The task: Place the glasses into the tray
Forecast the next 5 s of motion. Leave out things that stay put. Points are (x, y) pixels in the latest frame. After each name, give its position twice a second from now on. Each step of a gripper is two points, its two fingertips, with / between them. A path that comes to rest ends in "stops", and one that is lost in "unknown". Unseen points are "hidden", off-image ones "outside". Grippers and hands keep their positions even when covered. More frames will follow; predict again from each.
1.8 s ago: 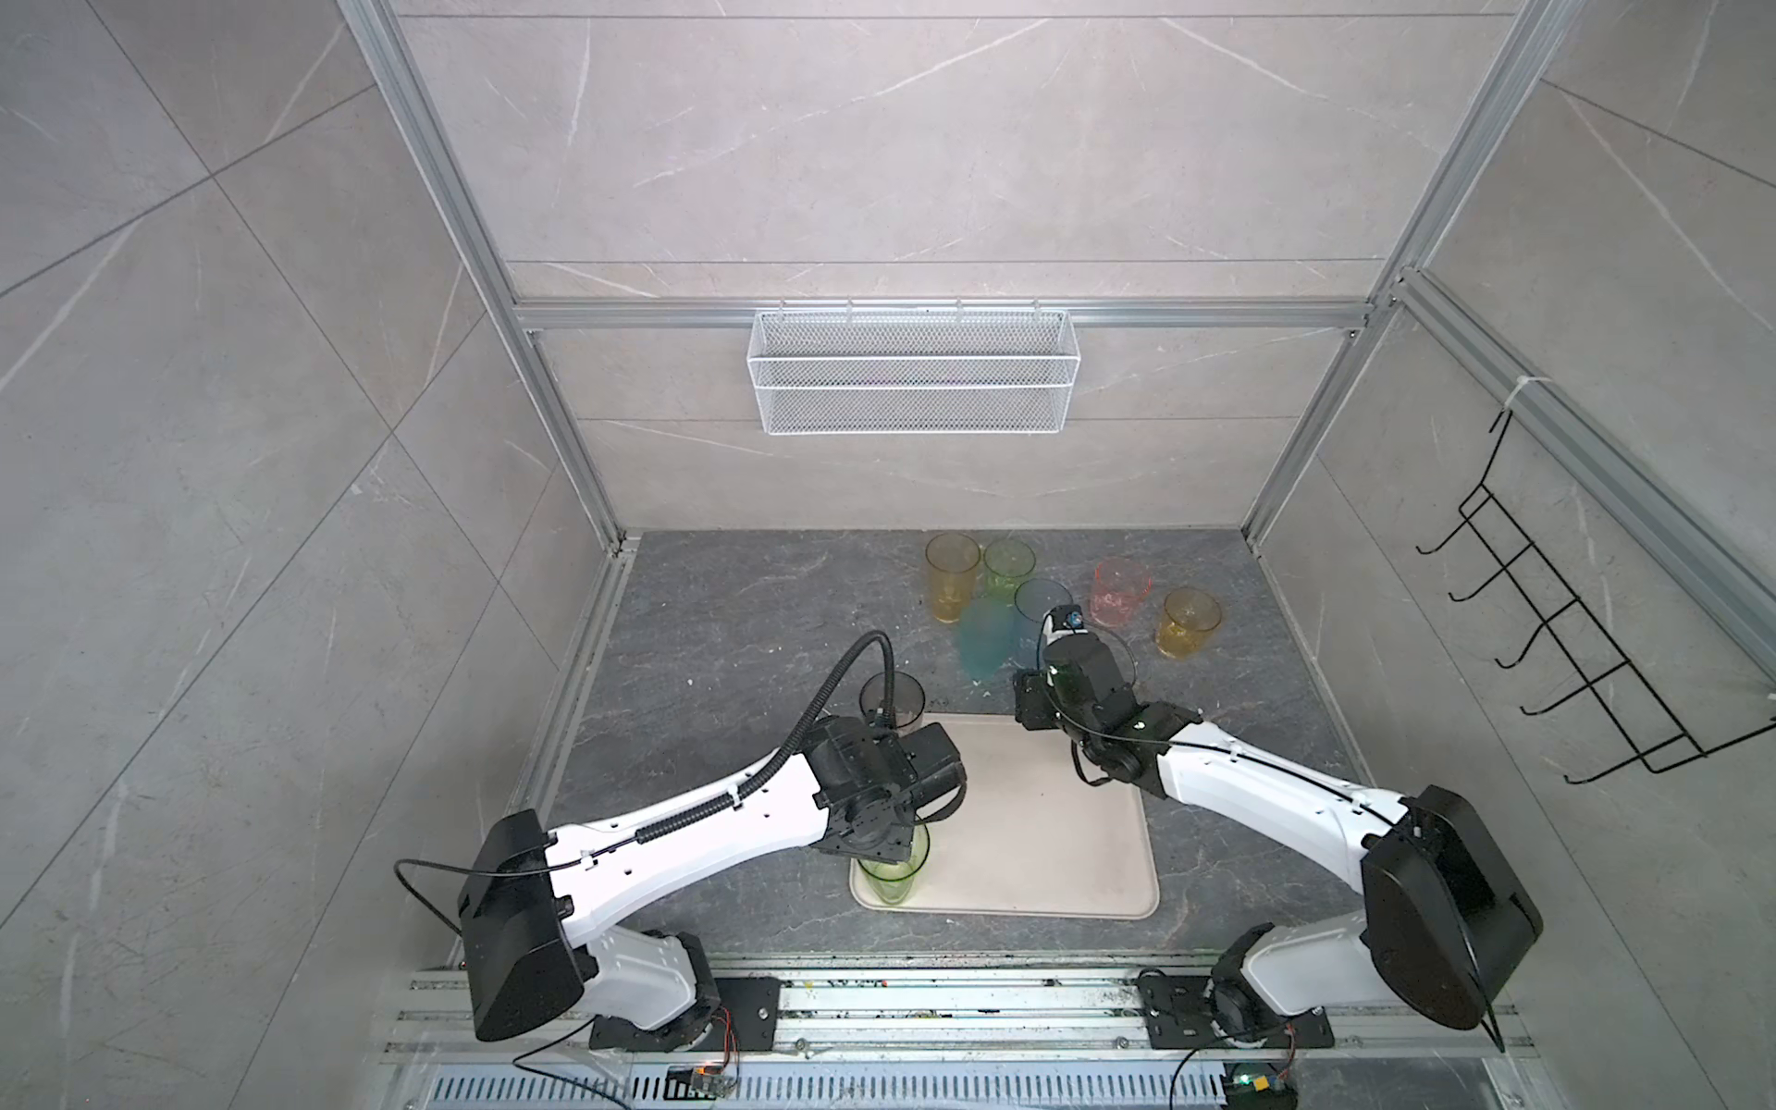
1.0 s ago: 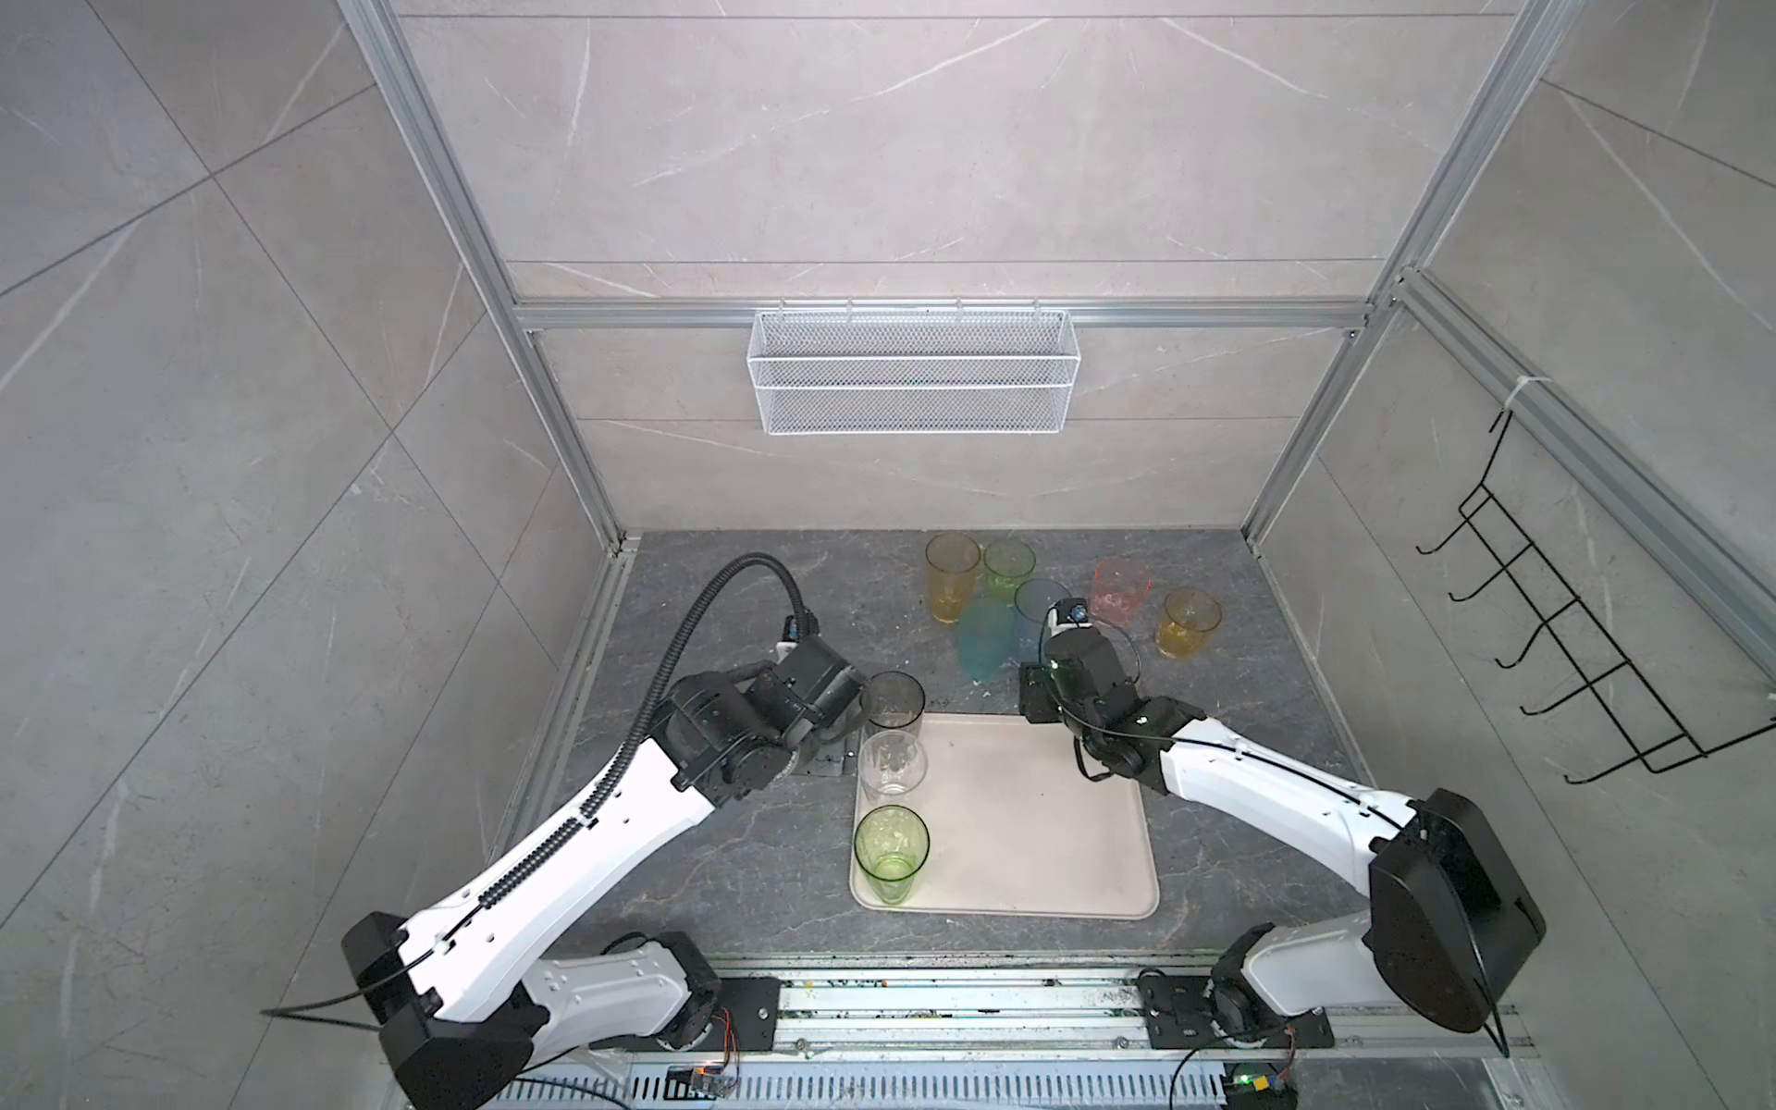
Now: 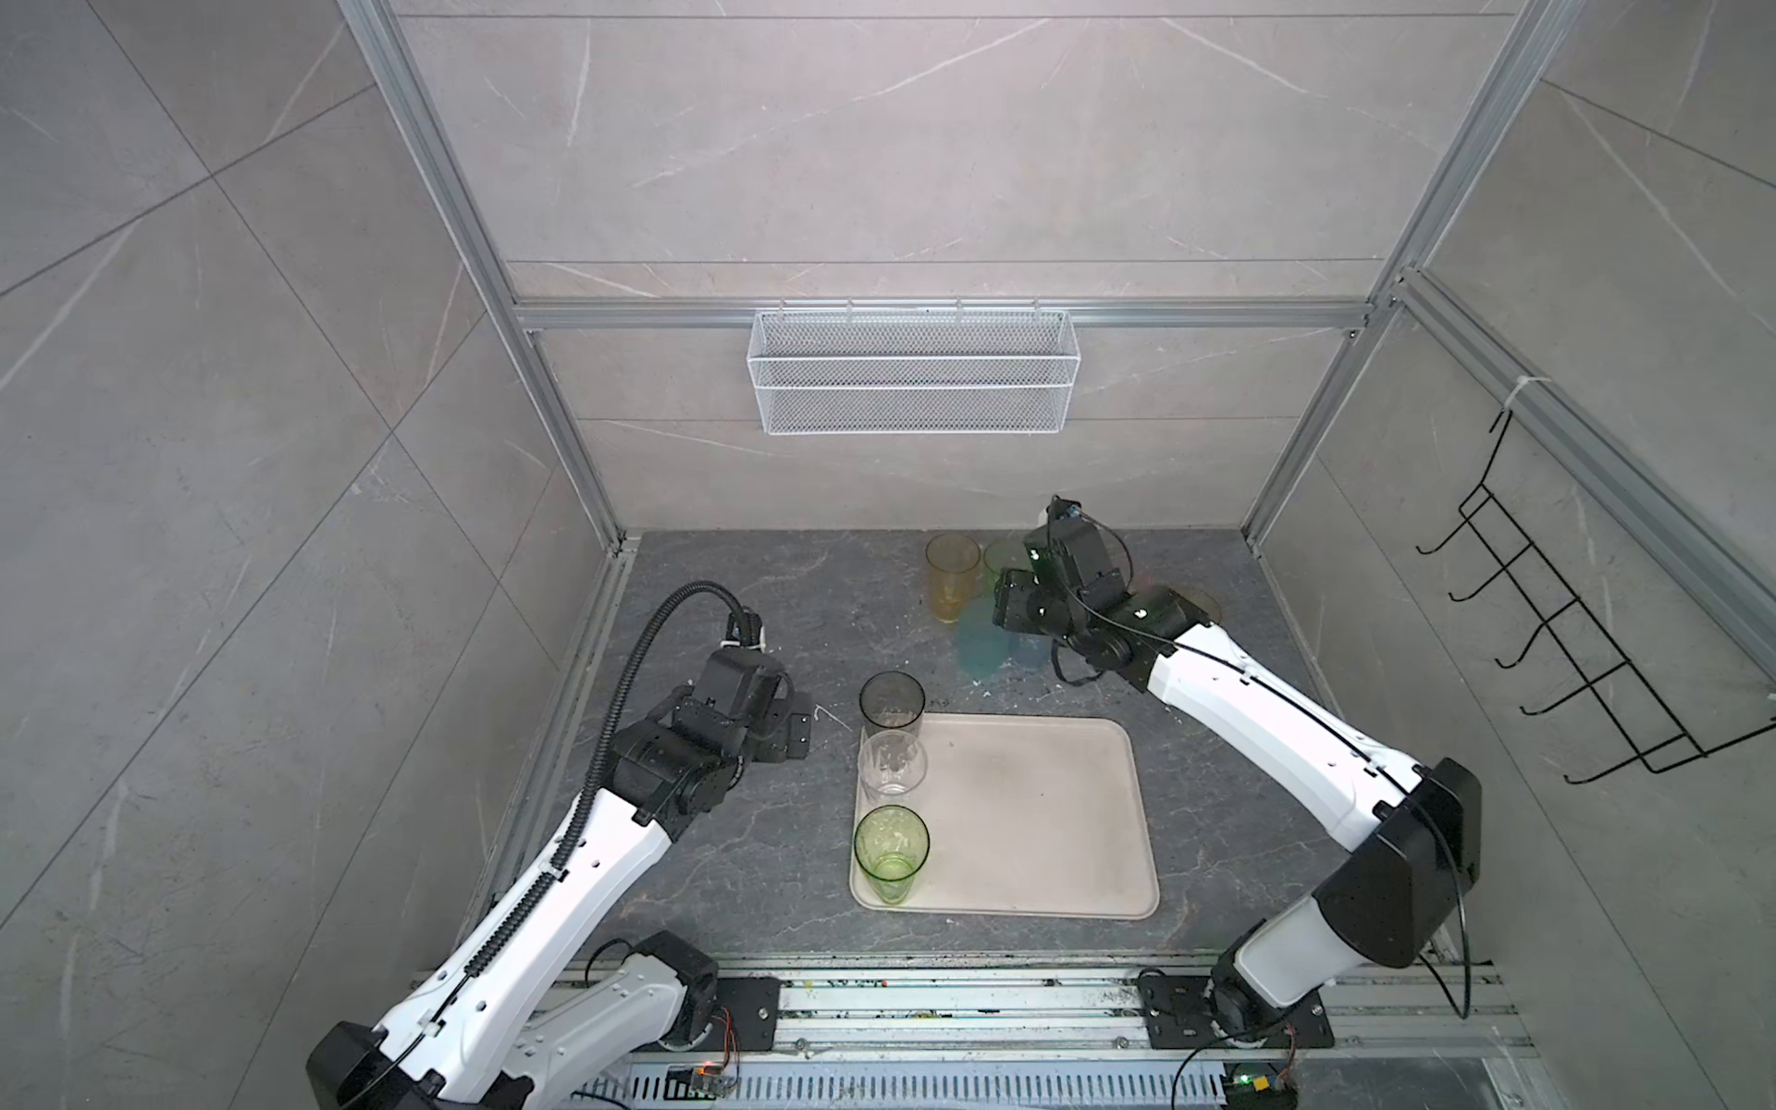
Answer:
tall yellow glass: (952, 577) (952, 577) (952, 577) (952, 577) (952, 577) (952, 577) (950, 573) (939, 556) (945, 539) (977, 554) (1021, 640)
robot's right gripper: (997, 588)/(1043, 593) (963, 563)/(1007, 567) (956, 543)/(995, 549) (955, 532)/(989, 537) (961, 542)/(991, 547) (963, 547)/(980, 549) (965, 554)/(975, 556) (965, 550)/(967, 550) (970, 545)/(971, 546) (1026, 523)/(1028, 523) (1071, 621)/(1073, 621)

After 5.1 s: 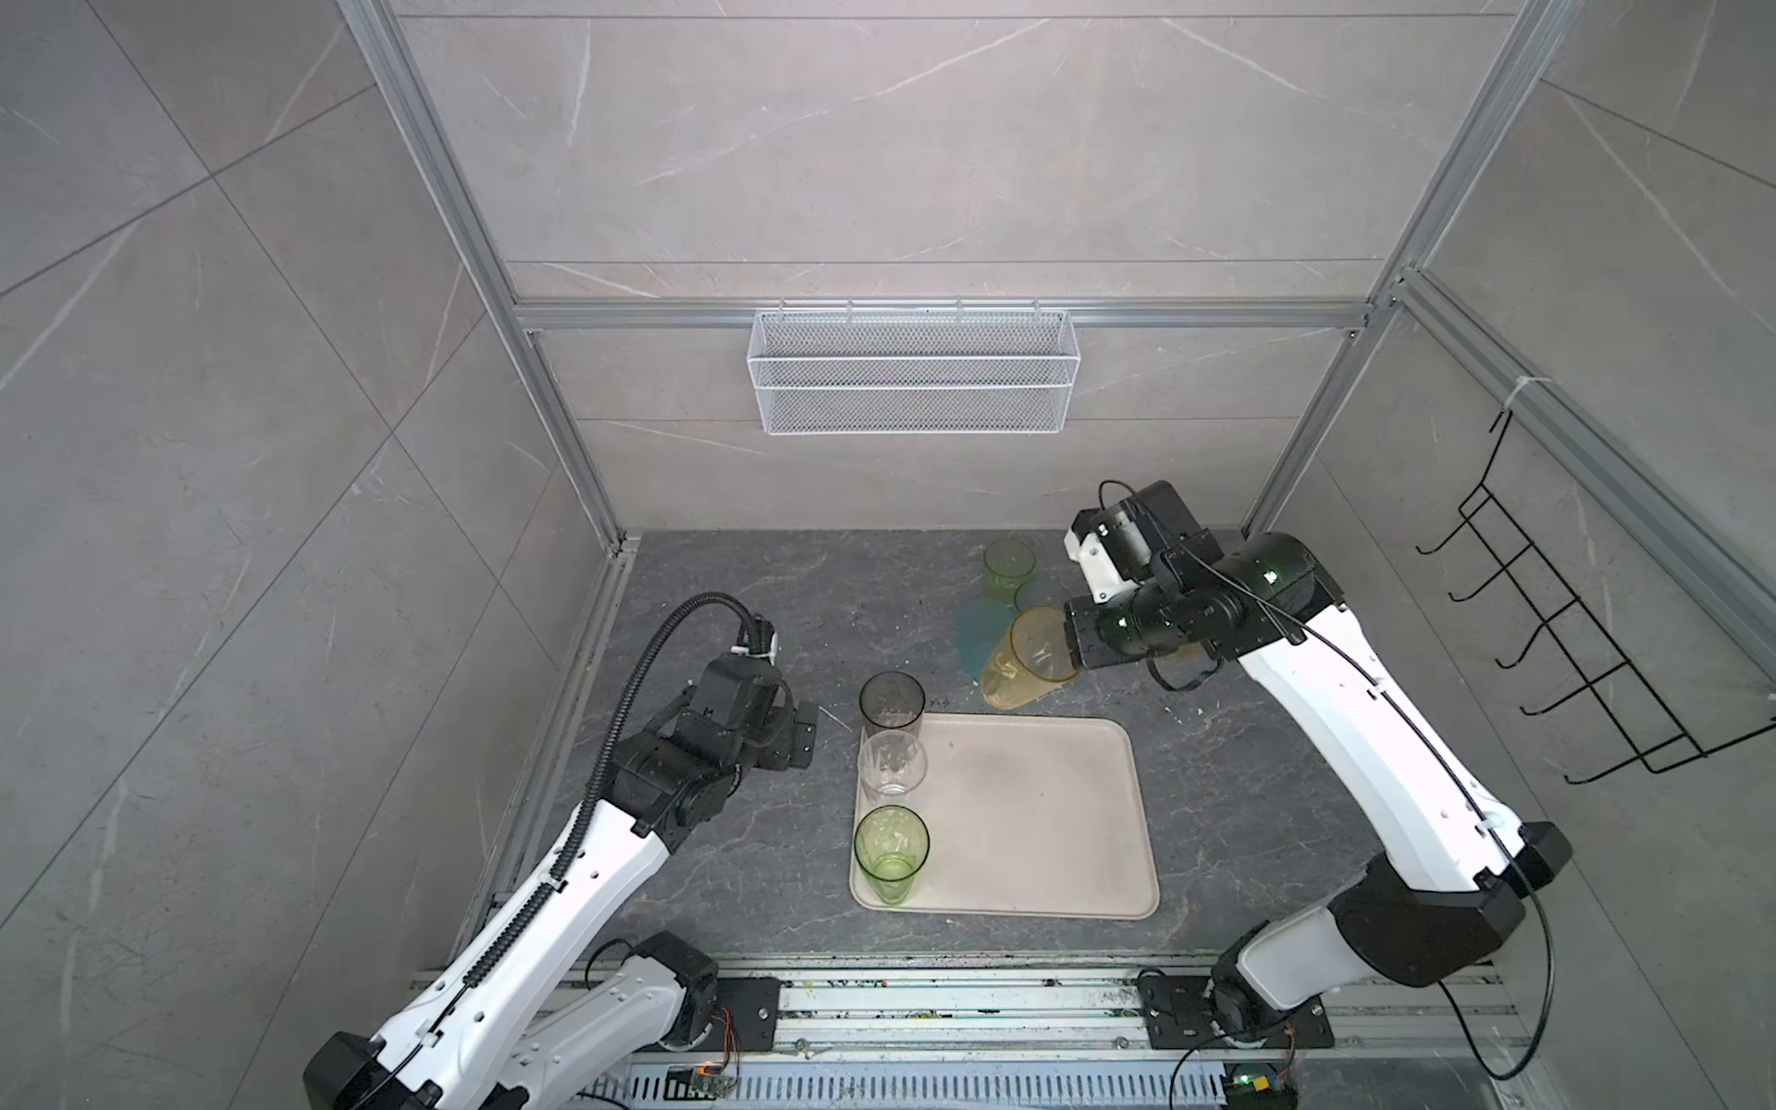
tall yellow glass: (1030, 658) (1032, 709) (1014, 717) stops
robot's right gripper: (1072, 640)/(1074, 640) (1071, 703)/(1073, 703) (1048, 700)/(1049, 700) (1037, 703)/(1038, 702) (1039, 704)/(1041, 704) (1030, 705)/(1047, 703) (1026, 668)/(1055, 663) (1041, 616)/(1073, 612) (1009, 589)/(1037, 582) (978, 582)/(1003, 573) (969, 590)/(992, 581)

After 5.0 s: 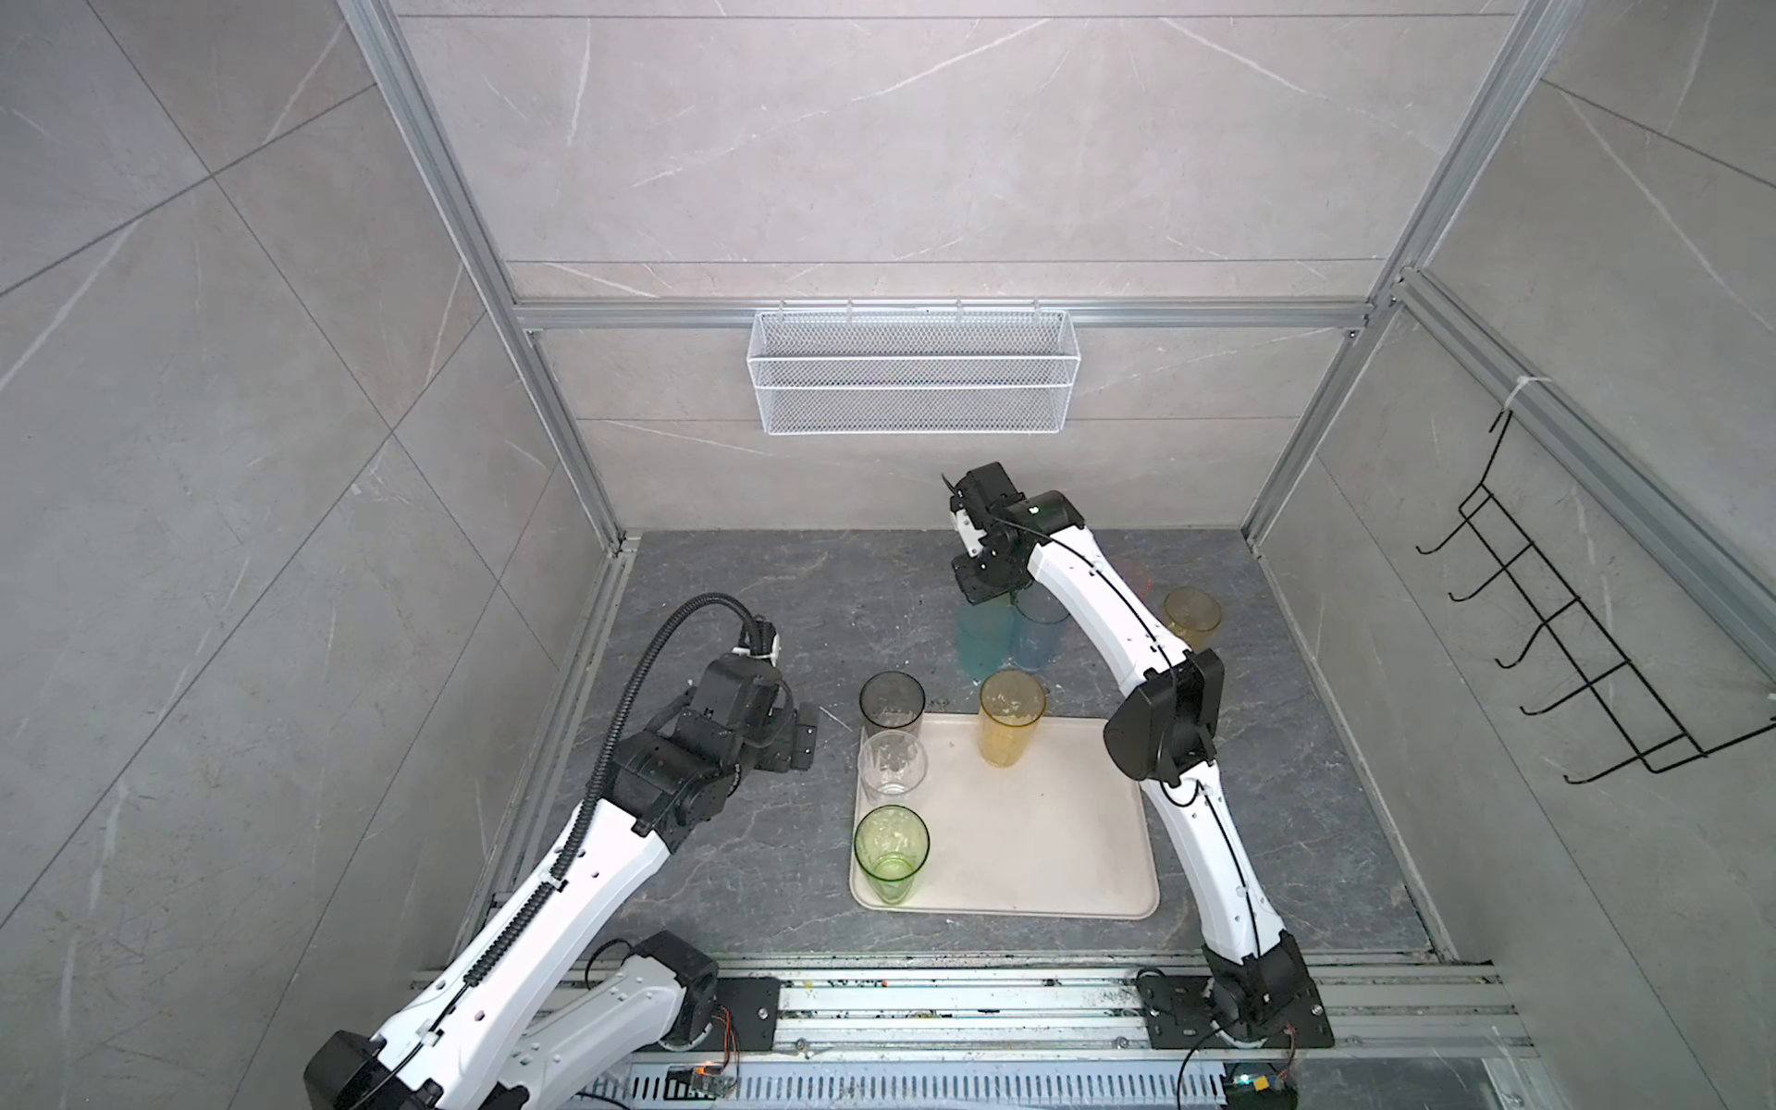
frosted teal glass: (985, 638) (985, 638) (985, 637) (985, 635) (980, 631) (969, 622) (974, 610) (1015, 599) (1075, 658) (1109, 743) (1076, 788)
robot's left gripper: (728, 708)/(806, 717) (728, 708)/(806, 717) (728, 708)/(806, 717) (728, 708)/(806, 717) (728, 708)/(806, 718) (729, 708)/(806, 718) (729, 708)/(806, 718) (727, 711)/(805, 720) (700, 723)/(782, 731) stops
robot's right gripper: (969, 590)/(992, 581) (973, 595)/(996, 585) (974, 602)/(996, 592) (976, 608)/(999, 598) (981, 610)/(997, 604) (985, 609)/(988, 607) (992, 597)/(994, 596) (1036, 564)/(1038, 564) (1108, 643)/(1110, 643) (1151, 745)/(1154, 744) (1106, 782)/(1108, 782)

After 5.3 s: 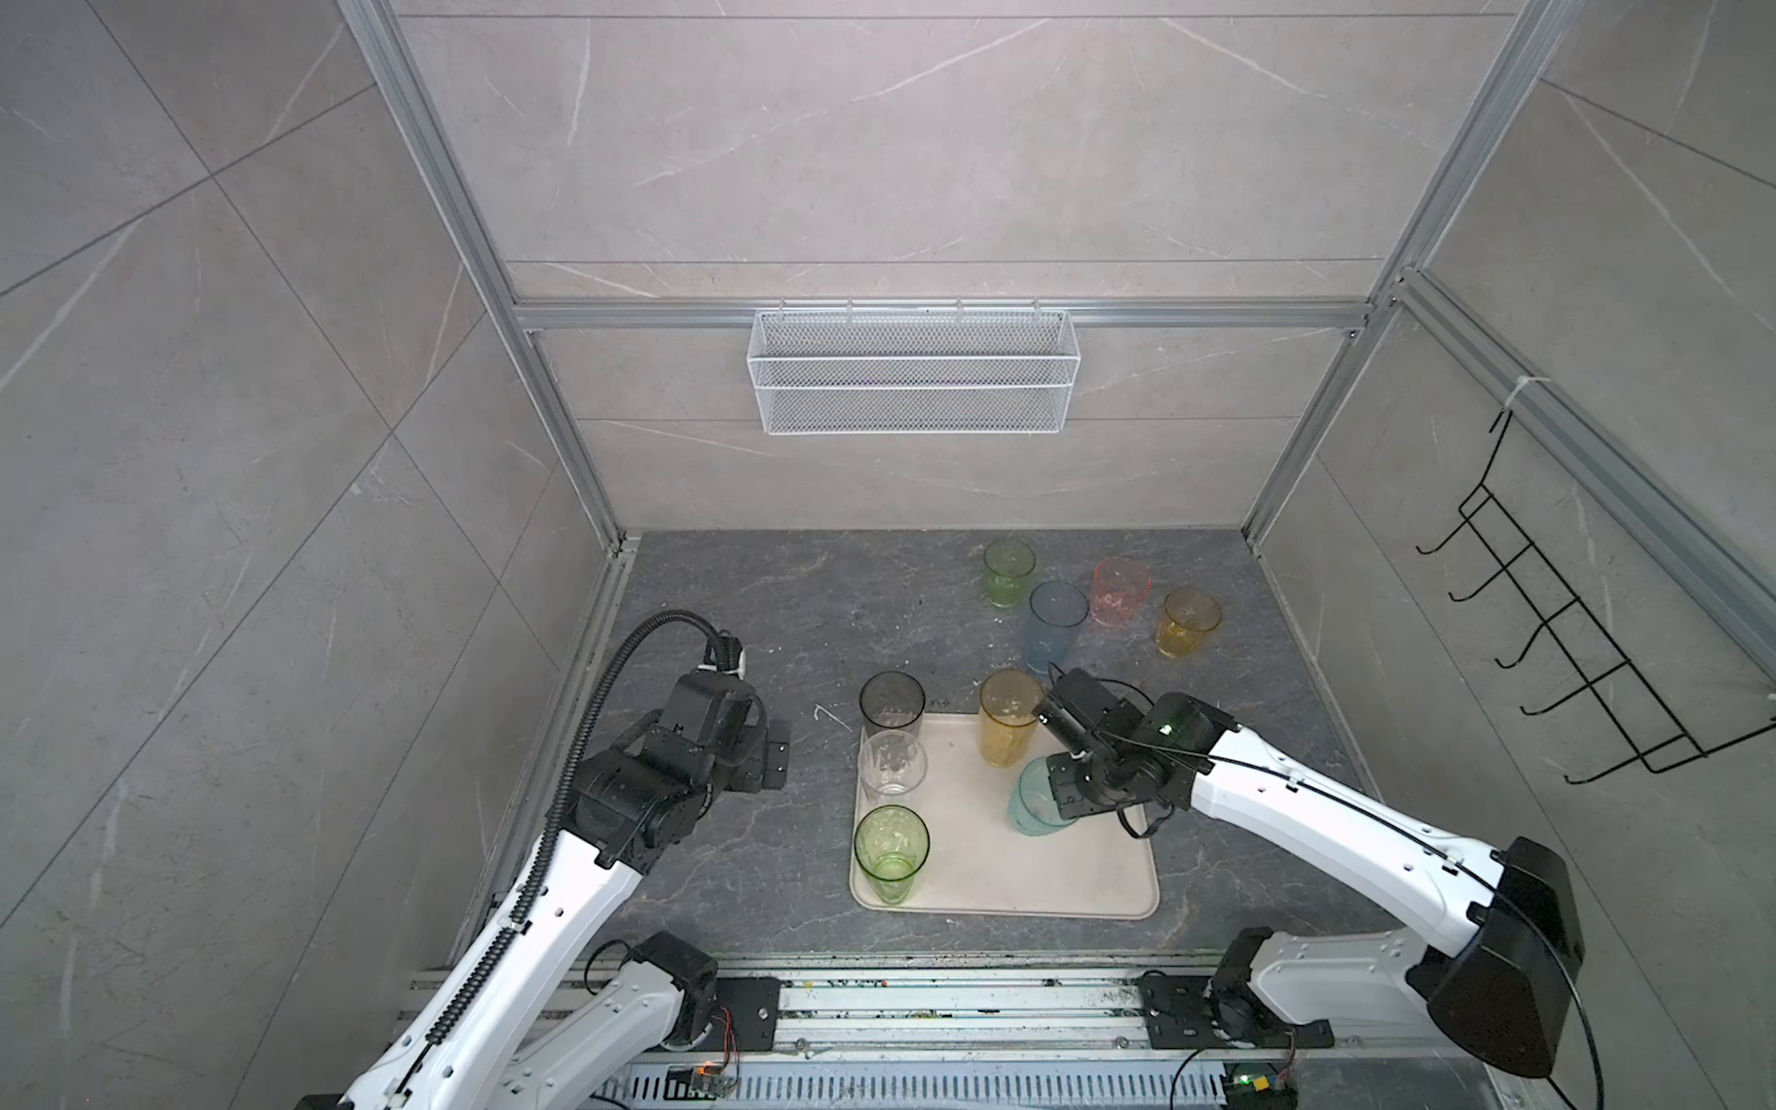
robot's right gripper: (1075, 788)/(1077, 788) (1058, 787)/(1060, 786) (1047, 788)/(1049, 787) (1040, 787)/(1048, 786) (1034, 776)/(1054, 773) (1043, 708)/(1082, 702) (1076, 616)/(1122, 615) (1072, 605)/(1113, 609) (1070, 609)/(1107, 616) (1065, 612)/(1098, 620) (1060, 613)/(1087, 619)

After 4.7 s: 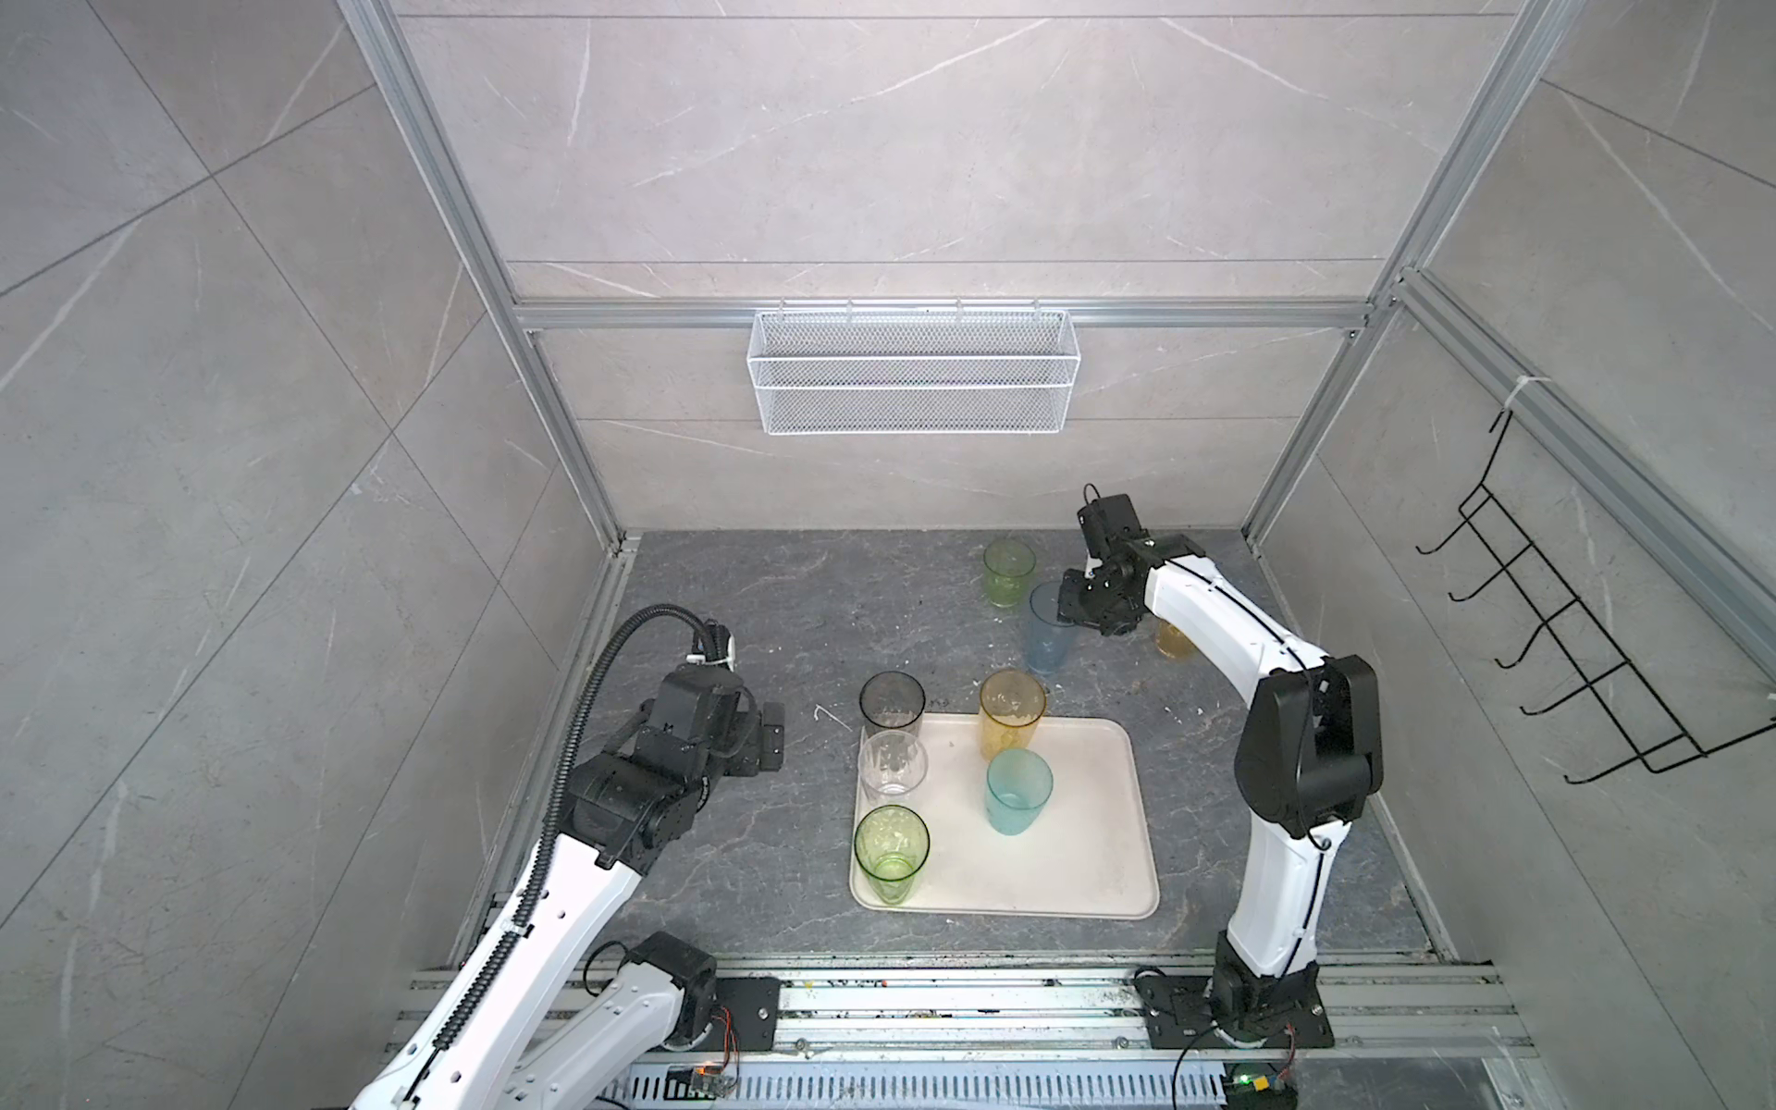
tall blue glass: (1052, 624) (1052, 624) (1049, 624) (1046, 622) (1059, 623) (1088, 626) (1111, 656) (1110, 716) (1099, 783) (1071, 835) (1038, 855)
robot's right gripper: (1062, 612)/(1092, 619) (1062, 615)/(1085, 620) (1068, 614)/(1079, 616) (1075, 619)/(1078, 620) (1086, 619)/(1089, 620) (1119, 624)/(1122, 624) (1150, 650)/(1153, 651) (1143, 710)/(1146, 710) (1136, 781)/(1139, 781) (1106, 829)/(1109, 828) (1068, 849)/(1071, 848)

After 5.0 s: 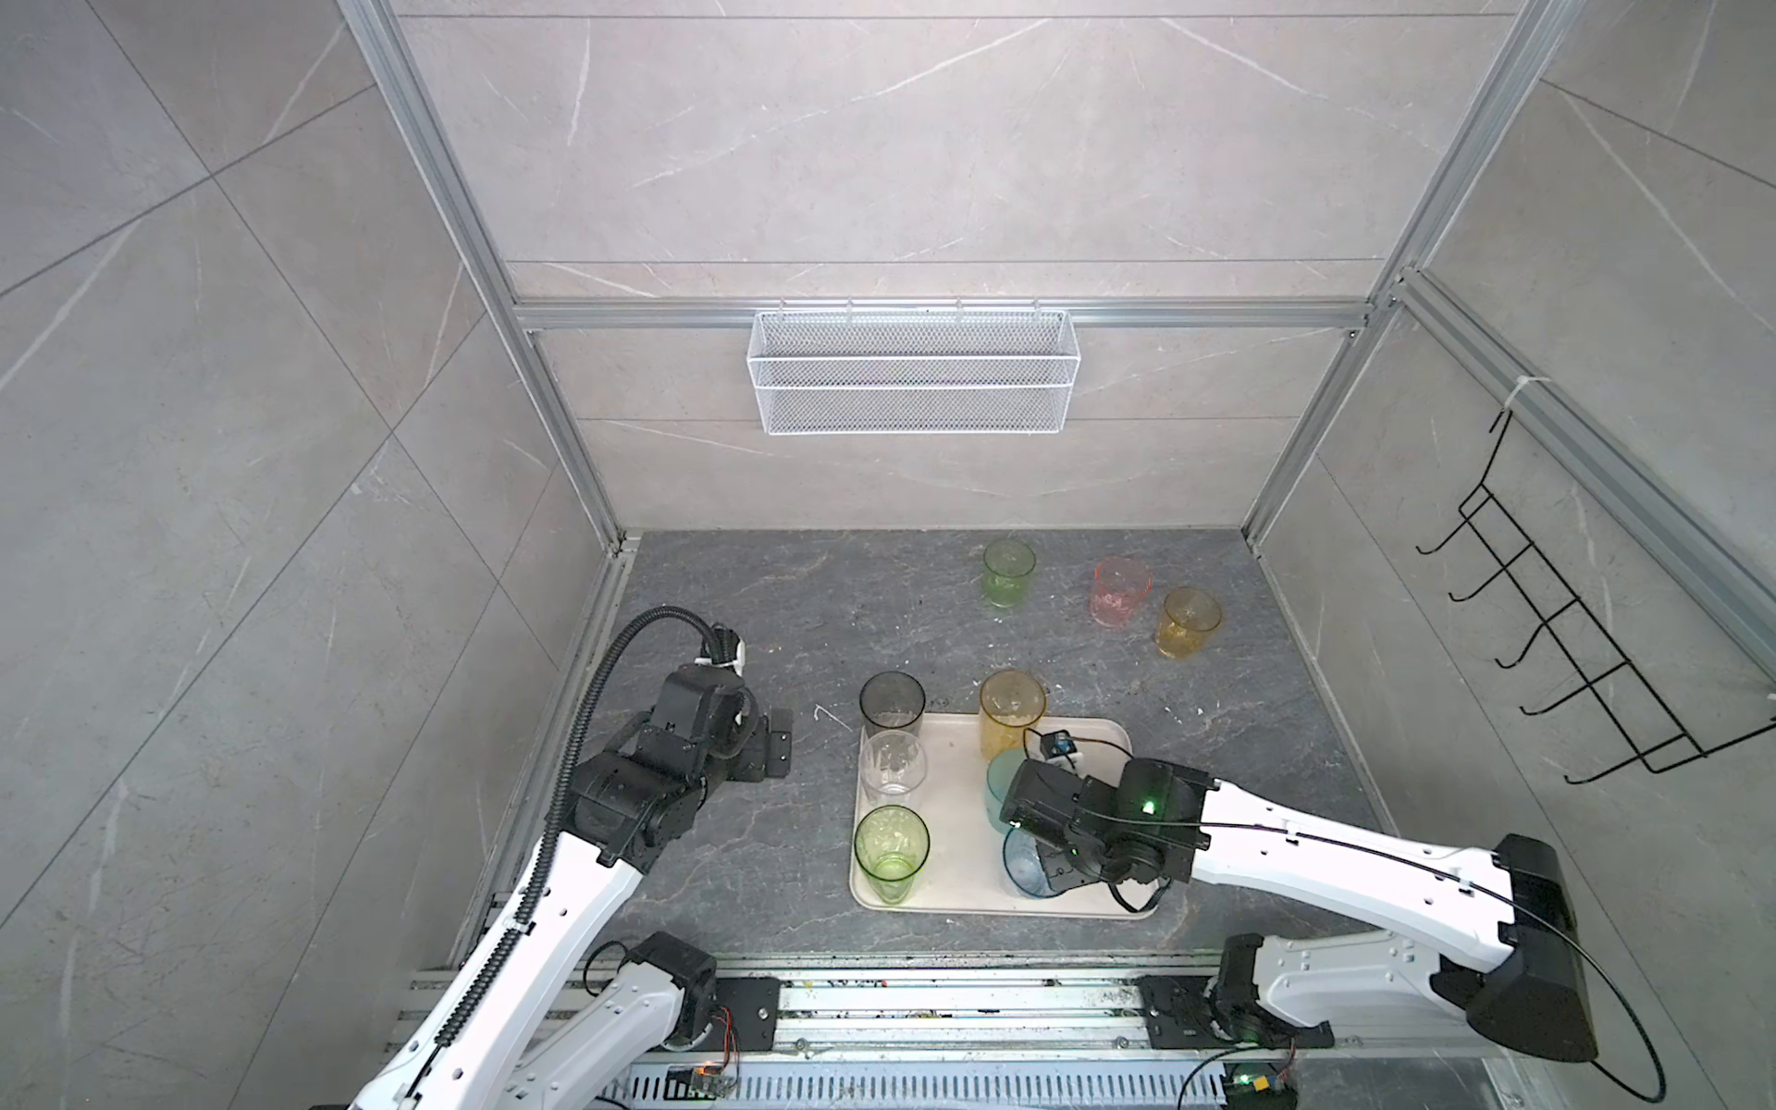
robot's right gripper: (1068, 849)/(1071, 848) (1051, 846)/(1055, 845) (1031, 846)/(1058, 837) (1028, 810)/(1074, 795) (1019, 751)/(1070, 733) (1040, 681)/(1094, 671) (1043, 623)/(1093, 619) (1047, 582)/(1089, 586) (1036, 561)/(1073, 569) (1019, 556)/(1053, 563) (1013, 550)/(1043, 556)

